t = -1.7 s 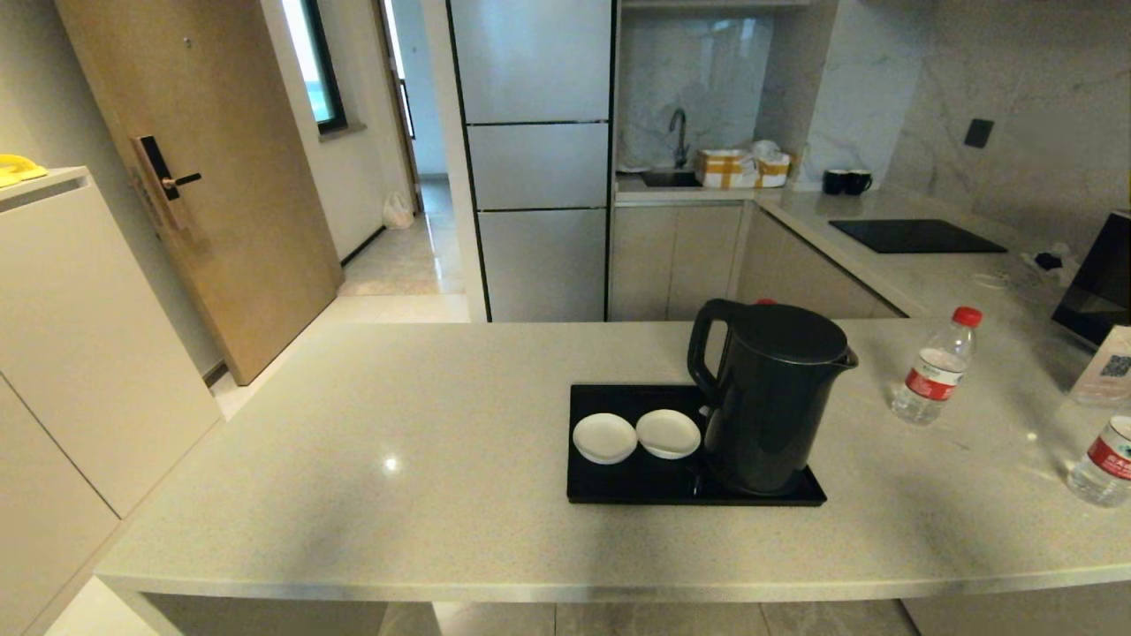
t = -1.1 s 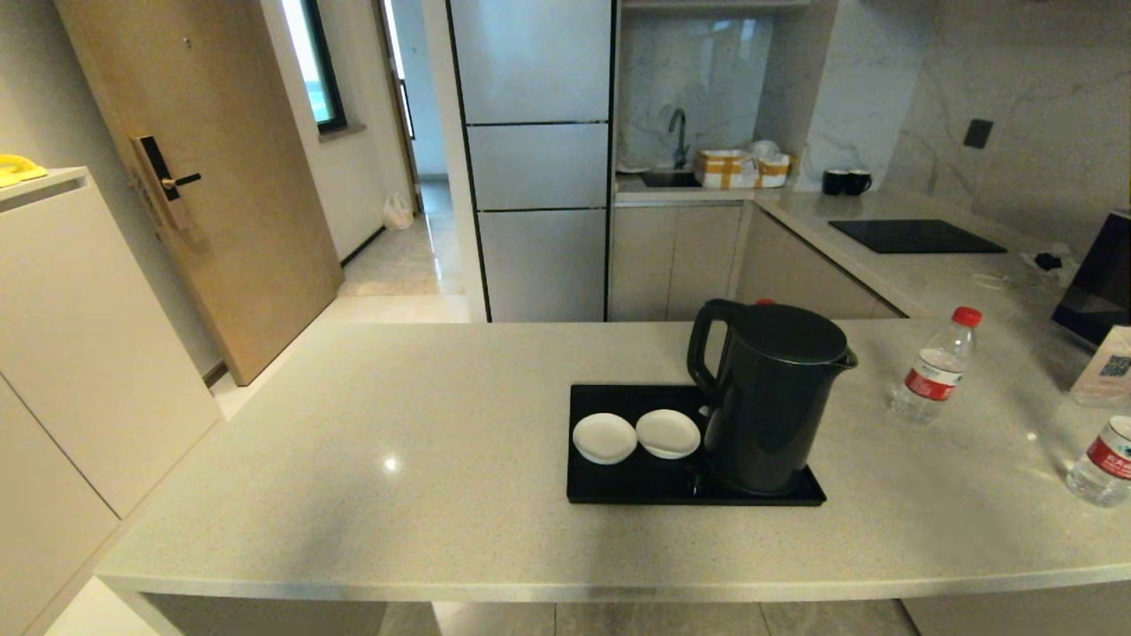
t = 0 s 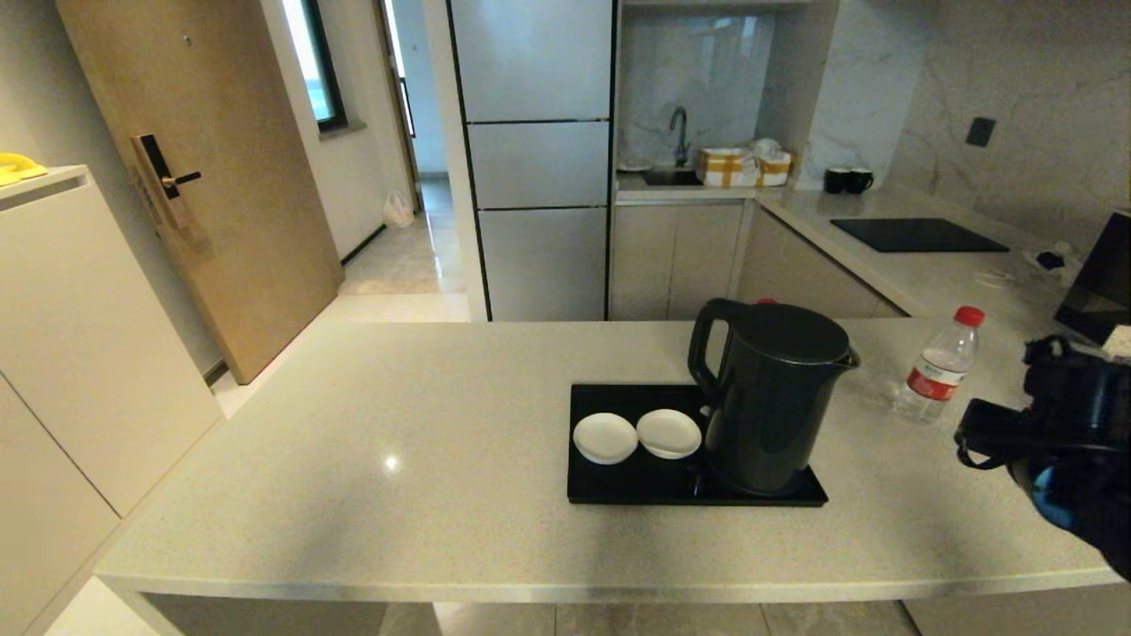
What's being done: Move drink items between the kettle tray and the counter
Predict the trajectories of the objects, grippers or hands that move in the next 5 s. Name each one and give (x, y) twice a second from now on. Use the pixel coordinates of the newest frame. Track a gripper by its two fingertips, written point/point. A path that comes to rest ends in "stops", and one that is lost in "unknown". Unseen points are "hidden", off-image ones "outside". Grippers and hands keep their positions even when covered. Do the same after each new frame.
robot's right gripper: (991, 426)/(993, 427) (1062, 449)/(1064, 450) (1121, 464)/(1124, 466) outside outside outside outside outside outside outside outside

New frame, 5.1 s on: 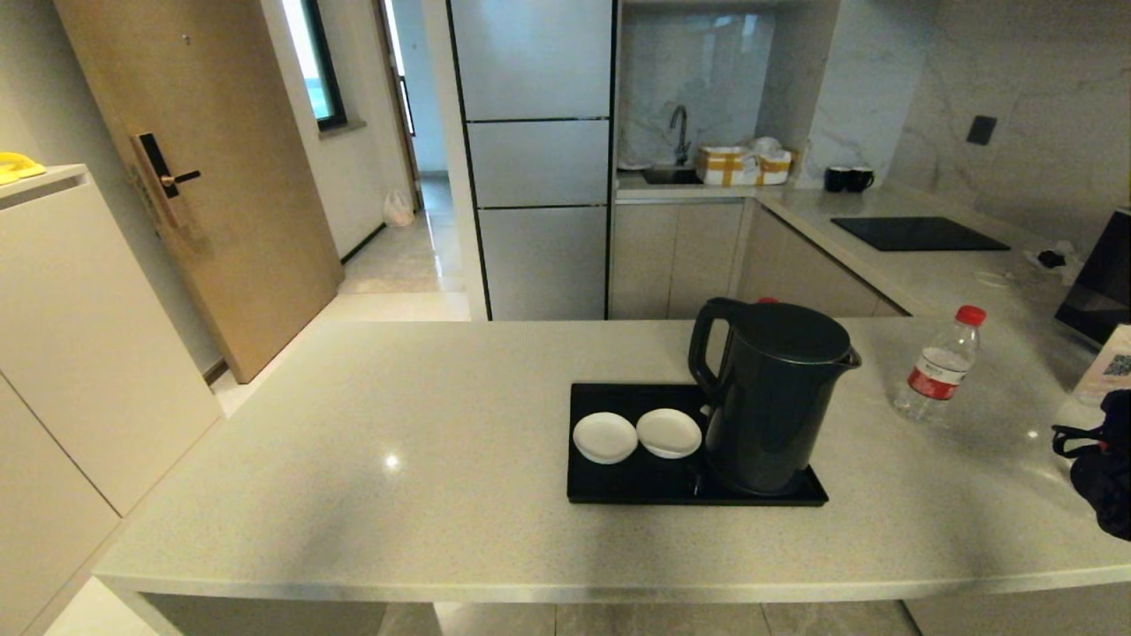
robot's right gripper: outside outside outside outside outside (1124, 464)/outside (1100, 448)/outside (1074, 422)/outside (1072, 434)/outside (1067, 430)/outside (1079, 428)/outside

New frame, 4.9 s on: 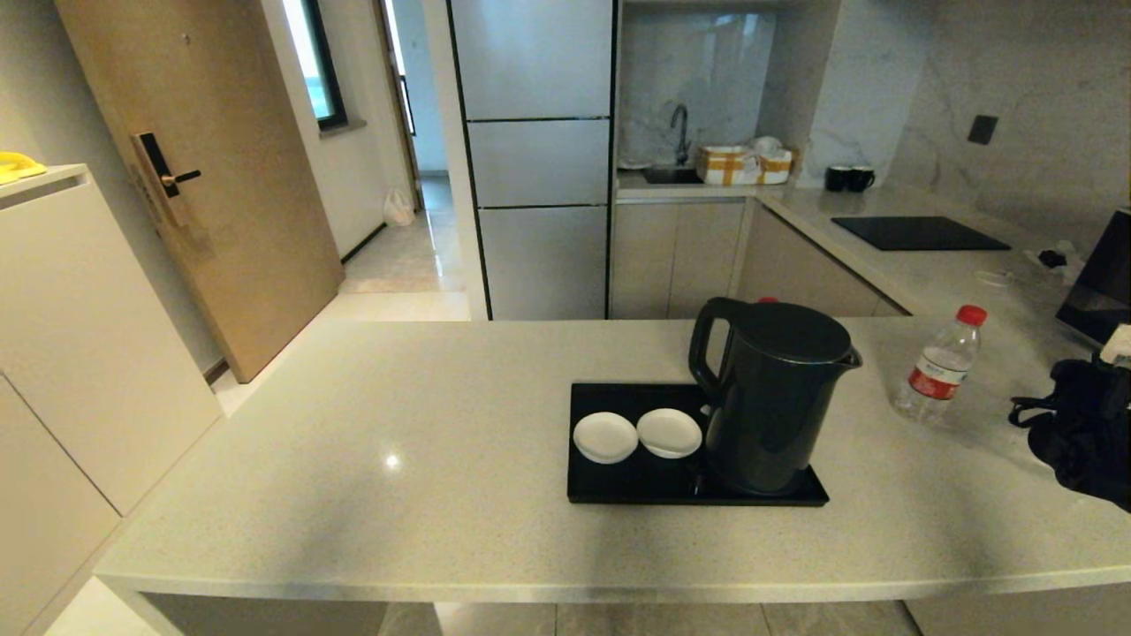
clear water bottle with red cap: hidden hidden (1071, 417) (1061, 408) (942, 325) (842, 304) (703, 322) (695, 344) (687, 367) (681, 380) (680, 374)
robot's right gripper: (1078, 427)/outside (1091, 438)/outside (1104, 434)/outside (1027, 412)/(1072, 430) (901, 344)/(949, 352) (801, 318)/(852, 320) (678, 339)/(721, 336) (651, 384)/(686, 381) (667, 398)/(700, 397) stops

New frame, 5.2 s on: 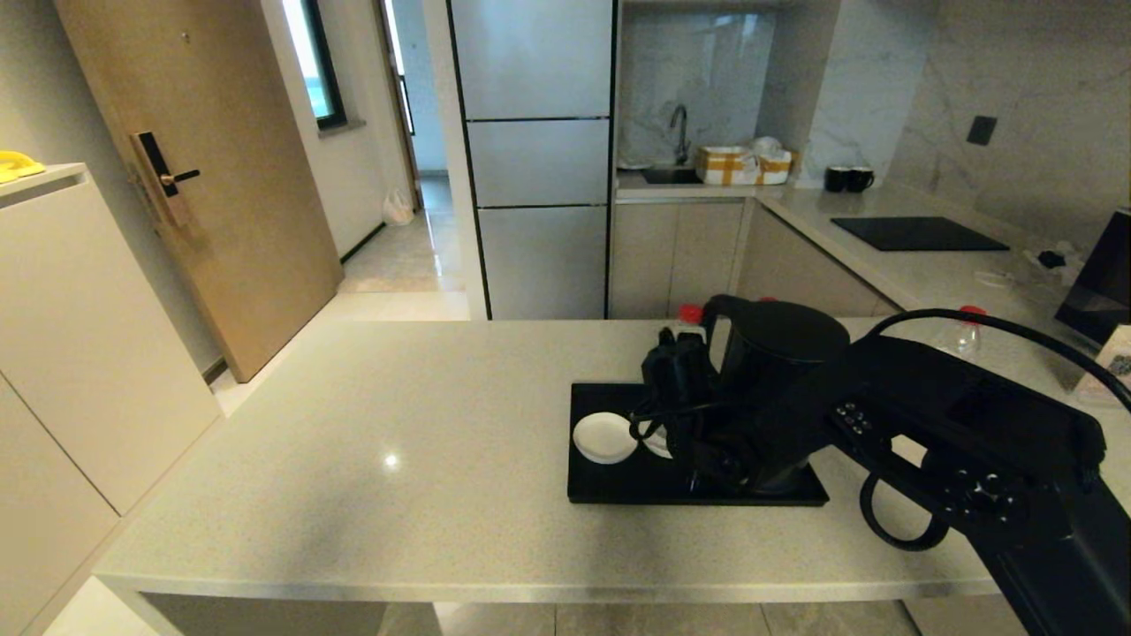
robot's right gripper: (666, 383)/(697, 385) (667, 382)/(698, 384) (665, 391)/(696, 391) (666, 390)/(696, 390) (657, 390)/(705, 390) (650, 390)/(709, 390) (631, 403)/(699, 404) (628, 358)/(706, 362) (711, 244)/(770, 258) (892, 208)/(895, 209) (911, 290)/(913, 290)

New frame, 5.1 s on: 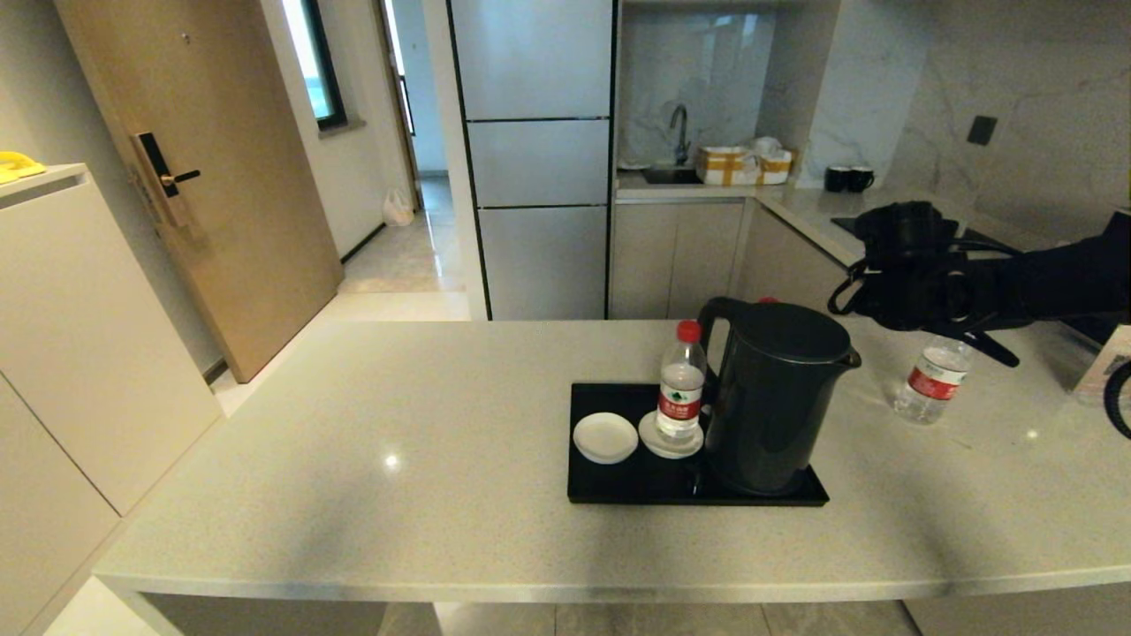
robot's right gripper: (912, 312)/(915, 312) (930, 357)/(932, 357) (914, 359)/(955, 367) (909, 356)/(972, 370) (918, 357)/(990, 373) (922, 365)/(996, 381) (913, 373)/(985, 390) (906, 377)/(979, 393) stops

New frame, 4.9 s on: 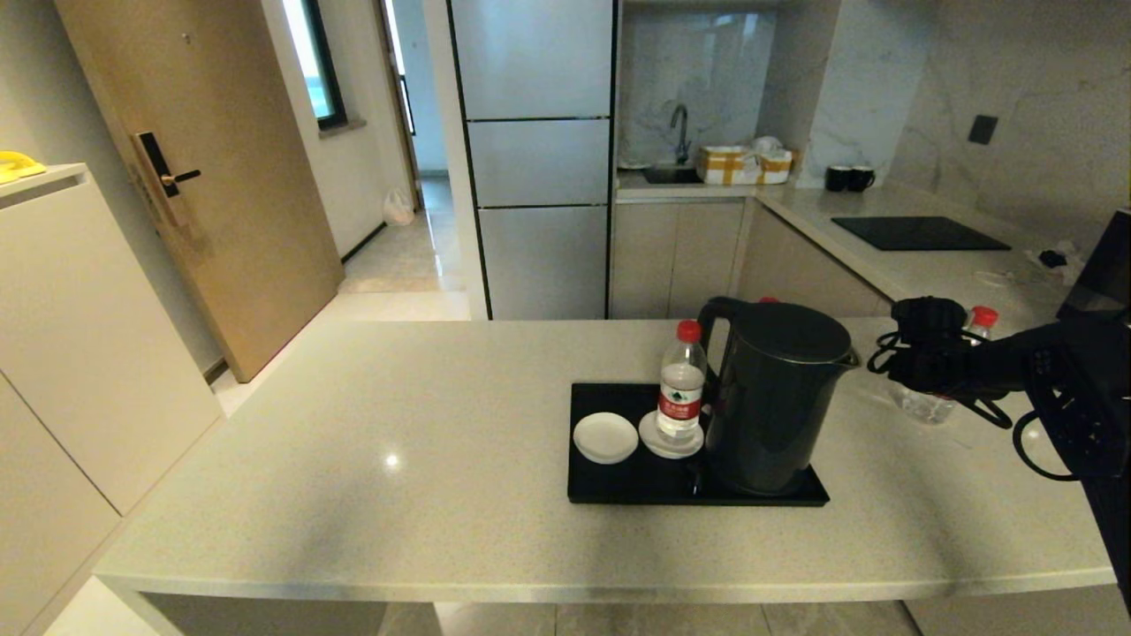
clear water bottle with red cap: (947, 367) (950, 367) (953, 367) (953, 362) (914, 317) (873, 268) (832, 219) (724, 295) (648, 352) (622, 375) (618, 381)
robot's right gripper: (903, 374)/(975, 393) (913, 372)/(985, 393) (927, 377)/(969, 389) (927, 371)/(961, 382) (921, 292)/(956, 311) (883, 187)/(919, 214) (775, 240)/(818, 255) (676, 324)/(718, 320) (614, 376)/(651, 367) (591, 405)/(625, 395) (595, 391)/(628, 386)

